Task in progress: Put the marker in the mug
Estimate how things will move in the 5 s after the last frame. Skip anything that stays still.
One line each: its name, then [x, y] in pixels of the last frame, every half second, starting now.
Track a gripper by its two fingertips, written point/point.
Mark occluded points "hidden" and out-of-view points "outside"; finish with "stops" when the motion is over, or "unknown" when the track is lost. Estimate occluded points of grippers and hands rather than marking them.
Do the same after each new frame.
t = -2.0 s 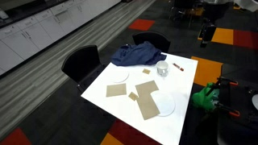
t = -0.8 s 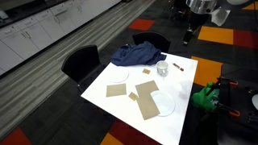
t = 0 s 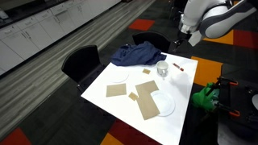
red and white marker: [178, 67] [178, 67] [178, 67] [178, 67] [178, 67] [178, 67] [178, 67] [178, 67] [177, 62] [173, 49] [172, 40]
gripper: [182, 44]/[174, 51] [187, 49]/[177, 55] [186, 53]/[177, 59] [185, 55]/[176, 60] [184, 57]/[176, 62] [184, 60]/[176, 65] [184, 62]/[176, 67] [181, 65]/[178, 67] [178, 63]/[177, 64] [174, 49]/[172, 50] [173, 37]/[172, 39]

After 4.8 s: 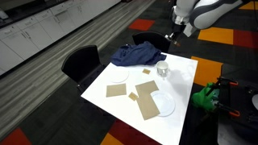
red and white marker: [173, 41] [171, 38] [168, 44] [167, 43] [167, 39] hidden hidden hidden hidden hidden [169, 49]
gripper: [174, 40]/[172, 42] [172, 37]/[171, 39] [168, 44]/[166, 46] [168, 44]/[167, 46] [168, 39]/[166, 41] [170, 39]/[167, 40] [176, 45]/[173, 46] [176, 46]/[173, 46] [175, 47]/[172, 47] [173, 48]/[170, 47] [170, 50]/[168, 50]

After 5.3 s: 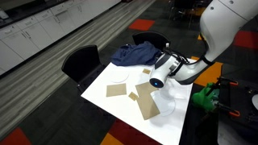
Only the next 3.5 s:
red and white marker: [167, 52] [166, 55] hidden hidden hidden hidden hidden [164, 68]
gripper: [169, 52]/[166, 52] [168, 55]/[166, 55] [166, 57]/[163, 57] [167, 58]/[160, 58] [169, 60]/[158, 60] [168, 58]/[157, 57] [170, 44]/[157, 43] [173, 32]/[158, 31]

